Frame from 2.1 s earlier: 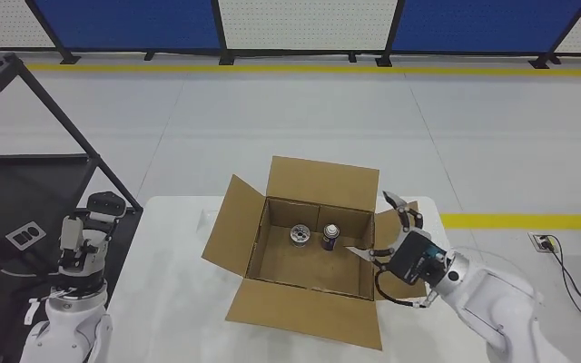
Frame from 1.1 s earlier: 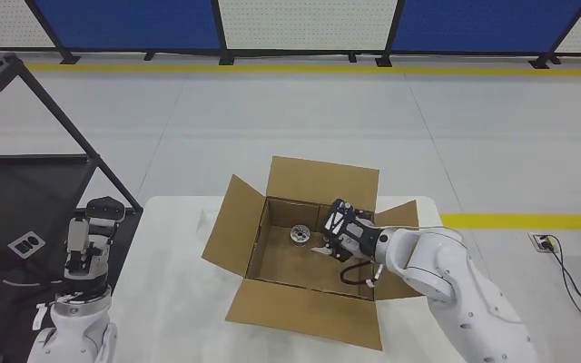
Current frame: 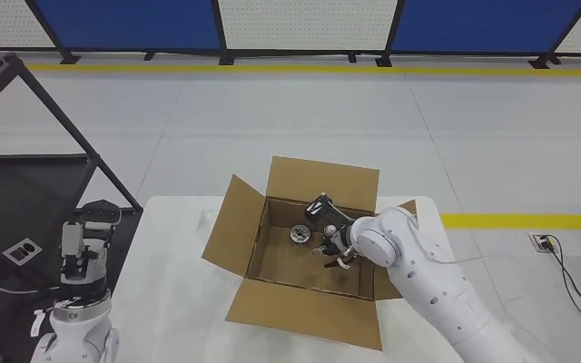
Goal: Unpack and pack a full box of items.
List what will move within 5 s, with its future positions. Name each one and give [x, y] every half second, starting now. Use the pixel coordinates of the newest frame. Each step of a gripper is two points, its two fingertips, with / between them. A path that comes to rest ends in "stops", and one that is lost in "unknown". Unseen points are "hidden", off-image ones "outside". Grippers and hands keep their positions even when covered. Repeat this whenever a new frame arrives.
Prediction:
purple spray can: [330, 237] [330, 237] [328, 236] [323, 234] [338, 231] [379, 234] [419, 240] [429, 254] [438, 268] [439, 275] [439, 276]
robot's left gripper: [103, 202]/[69, 226] [98, 205]/[62, 232] [93, 207]/[56, 236] [97, 210]/[60, 241] [115, 209]/[84, 237] [127, 206]/[98, 232] [133, 206]/[108, 230] [145, 204]/[124, 224] [148, 202]/[128, 223] [153, 203]/[135, 222] [154, 202]/[136, 222]
robot's right gripper: [311, 255]/[345, 222] [308, 256]/[341, 225] [307, 253]/[338, 226] [316, 241]/[325, 233] [326, 229]/[337, 219] [394, 236]/[409, 227] [411, 242]/[426, 235] [435, 256]/[450, 254] [432, 266]/[446, 266] [434, 272]/[447, 272] [423, 274]/[455, 274]

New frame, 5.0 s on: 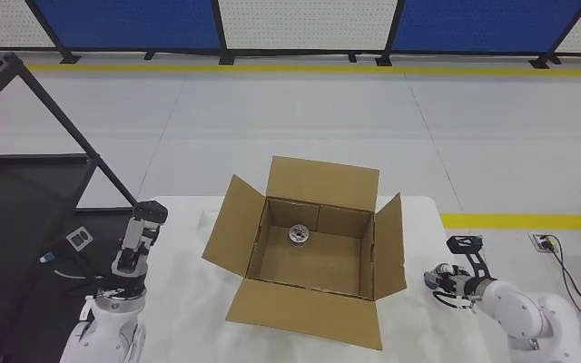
robot's left gripper: [154, 202]/[136, 222] [152, 202]/[134, 222] [110, 205]/[82, 226] [110, 210]/[76, 234] [110, 208]/[86, 226] [105, 216]/[78, 235] stops
robot's right gripper: [423, 274]/[455, 274] [430, 256]/[477, 249] [393, 255]/[443, 210] [370, 260]/[416, 208] [313, 265]/[351, 206] [277, 249]/[309, 202] [272, 253]/[306, 212] [275, 258]/[309, 223] [275, 254]/[311, 228] [275, 249]/[311, 227] [284, 239]/[298, 231]

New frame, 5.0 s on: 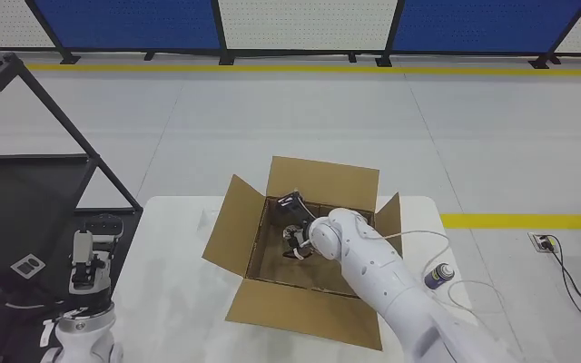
silver metal cylindrical part: [293, 236] [295, 227] [294, 229] [299, 230] [321, 235] [321, 235] [367, 235] [444, 262] [459, 298] [437, 300] [415, 302]
robot's left gripper: [105, 216]/[81, 234] [114, 213]/[92, 231] [120, 213]/[99, 231] [126, 212]/[106, 229] [133, 212]/[115, 229] [129, 217]/[110, 234] [136, 219]/[118, 235] [153, 214]/[139, 230] [160, 212]/[148, 227] [154, 213]/[142, 227] [152, 213]/[140, 227]
robot's right gripper: [284, 239]/[298, 231] [287, 230]/[301, 222] [286, 233]/[299, 224] [291, 235]/[304, 224] [313, 241]/[328, 228] [313, 241]/[328, 228] [346, 245]/[363, 227] [475, 273]/[493, 258] [429, 312]/[445, 301] [405, 308]/[421, 299] [402, 304]/[417, 297]

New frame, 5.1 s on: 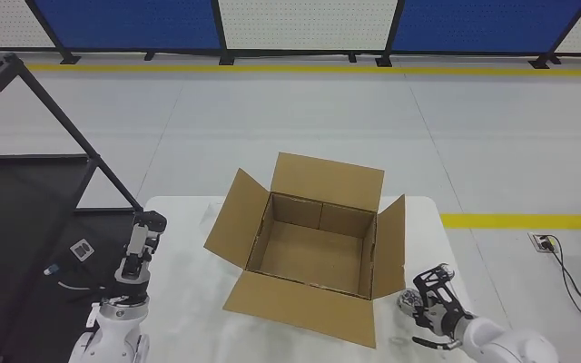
robot's left gripper: [152, 213]/[140, 227] [152, 213]/[139, 228] [160, 212]/[150, 228] [173, 204]/[169, 219] [160, 177]/[146, 188] [136, 181]/[110, 186] [127, 185]/[91, 186] [127, 185]/[91, 186] [127, 185]/[91, 187] [136, 192]/[109, 195] [144, 218]/[120, 228]
robot's right gripper: [402, 304]/[418, 297] [395, 312]/[431, 295] [432, 286]/[485, 265] [441, 267]/[489, 220] [441, 267]/[489, 221] [386, 257]/[441, 196] [349, 232]/[400, 178] [344, 223]/[396, 173] [328, 212]/[379, 171] [329, 219]/[380, 185] [363, 231]/[417, 209]

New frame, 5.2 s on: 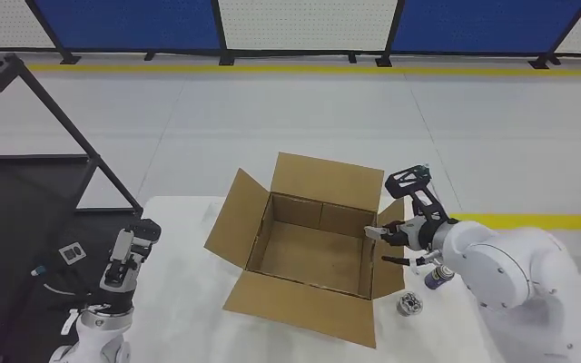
open cardboard box: [311, 247] [311, 247] [311, 247] [311, 247] [311, 247] [310, 247] [305, 252] [306, 261] [303, 266] stops
robot's left gripper: [148, 221]/[125, 233] [148, 221]/[125, 233] [136, 230]/[114, 242] [126, 236]/[99, 247] stops
robot's right gripper: [362, 231]/[417, 209] [362, 231]/[417, 209] [366, 236]/[415, 226] [370, 233]/[418, 232] [364, 236]/[409, 241] [381, 235]/[394, 238] [387, 239]/[387, 239] [387, 244]/[388, 244] [390, 249]/[390, 249] [386, 250]/[386, 251] [385, 247]/[385, 247]

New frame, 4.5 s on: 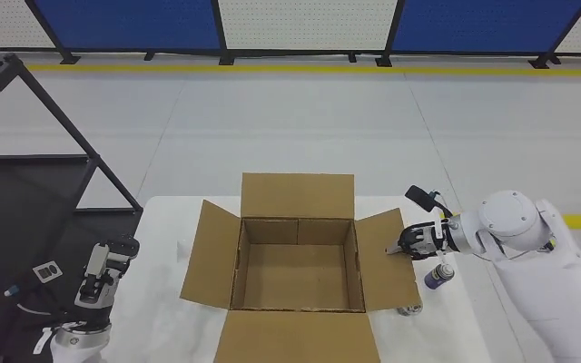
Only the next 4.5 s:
robot's right gripper: [386, 250]/[386, 251] [385, 247]/[385, 247] [386, 235]/[408, 255] [421, 243]/[441, 257] [433, 285]/[443, 292] [431, 281]/[438, 265] [433, 328]/[435, 268] outside/[409, 269] outside/[396, 286] outside/[365, 304]

